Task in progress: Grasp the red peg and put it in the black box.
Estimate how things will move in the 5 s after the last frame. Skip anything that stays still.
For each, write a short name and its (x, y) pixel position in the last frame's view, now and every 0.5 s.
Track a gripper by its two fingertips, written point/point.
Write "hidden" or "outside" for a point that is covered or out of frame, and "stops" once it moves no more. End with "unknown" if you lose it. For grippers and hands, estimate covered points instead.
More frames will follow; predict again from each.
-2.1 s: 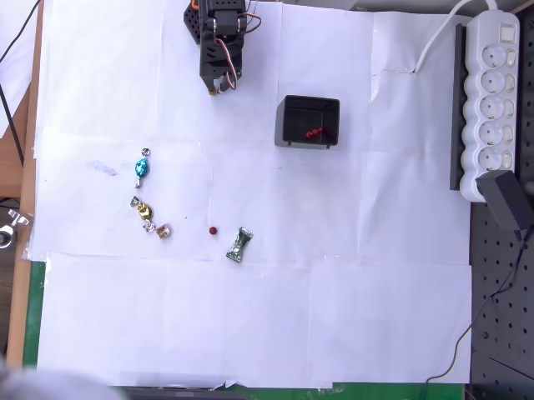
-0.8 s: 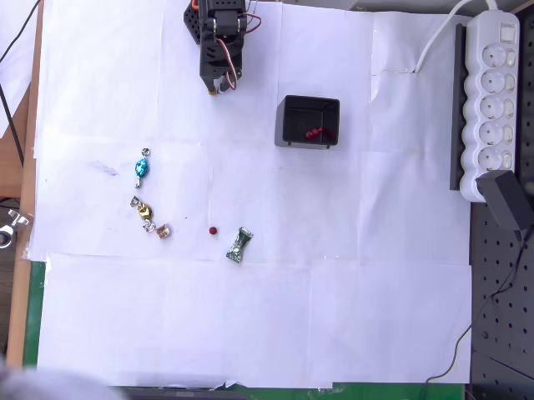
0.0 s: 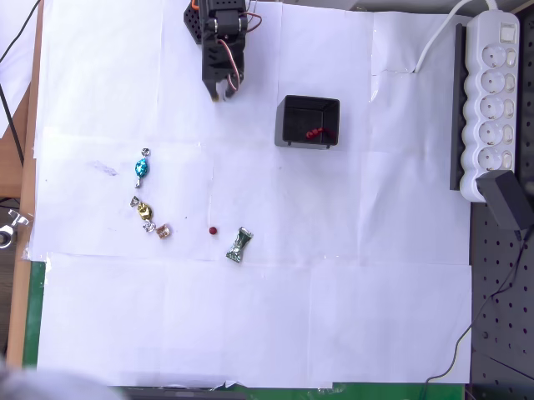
black robot gripper: (215, 100)/(224, 98) (212, 148)/(219, 148) (200, 166)/(208, 166) (198, 196)/(205, 196) (203, 212)/(211, 212) (205, 212)/(213, 211) (207, 214)/(221, 214) (207, 219)/(225, 219) (206, 223)/(228, 223) (206, 228)/(231, 228) (206, 232)/(231, 232)

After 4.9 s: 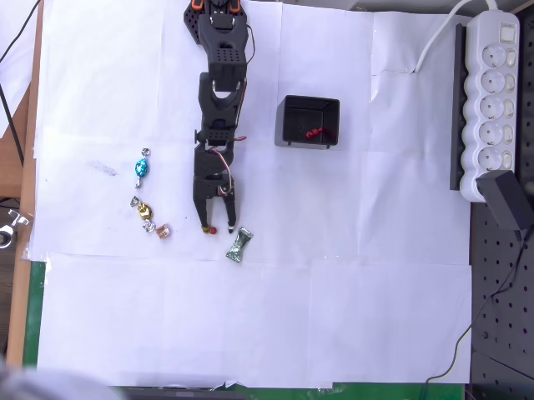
red peg: (213, 230) (213, 230) (213, 230) (208, 230) (192, 212) (256, 161) (308, 118) (316, 117) (300, 129) (288, 125) (288, 125)
red peg: (314, 133) (314, 133) (314, 133) (314, 133) (314, 133) (314, 133) (314, 133) (314, 133) (306, 131) (290, 127) (290, 127)
black robot gripper: (206, 232)/(231, 232) (206, 233)/(227, 233) (206, 233)/(218, 232) (201, 232)/(214, 231) (185, 214)/(199, 215) (250, 163)/(263, 163) (300, 120)/(315, 119) (309, 118)/(323, 118) (312, 124)/(331, 123) (306, 132)/(325, 129) (259, 130)/(270, 128)

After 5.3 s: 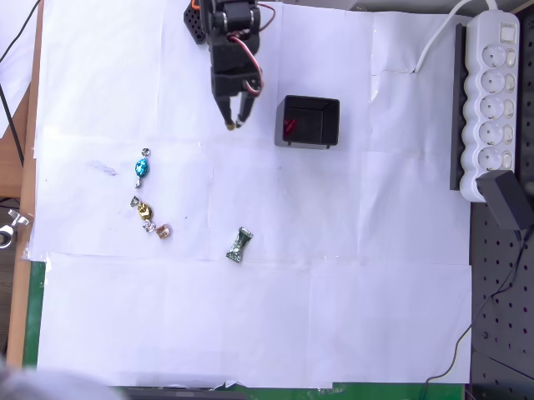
black robot gripper: (231, 129)/(238, 127) (220, 115)/(227, 113) (217, 103)/(225, 102) (214, 94)/(222, 92) stops

